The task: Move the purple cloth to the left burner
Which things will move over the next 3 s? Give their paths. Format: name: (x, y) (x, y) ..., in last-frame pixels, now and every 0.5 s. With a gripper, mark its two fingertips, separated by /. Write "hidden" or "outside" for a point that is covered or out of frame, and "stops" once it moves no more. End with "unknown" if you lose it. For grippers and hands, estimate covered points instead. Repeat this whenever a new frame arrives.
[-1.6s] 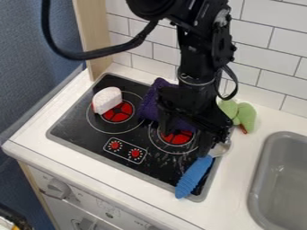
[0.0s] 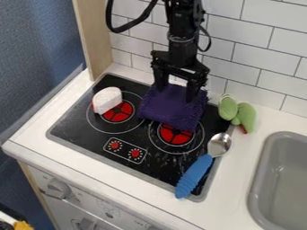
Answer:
purple cloth: (173, 105) (172, 107) (165, 117) (147, 136) (121, 132) (99, 124) (97, 123)
white and red toy cheese wedge: (106, 100) (106, 100) (106, 100) (106, 100) (101, 95) (94, 89) (91, 88)
black robot gripper: (161, 90)/(189, 101) (156, 98)/(184, 110) (147, 112)/(176, 124) (125, 132)/(157, 144) (97, 131)/(130, 140) (74, 124)/(107, 129) (69, 110)/(103, 117)

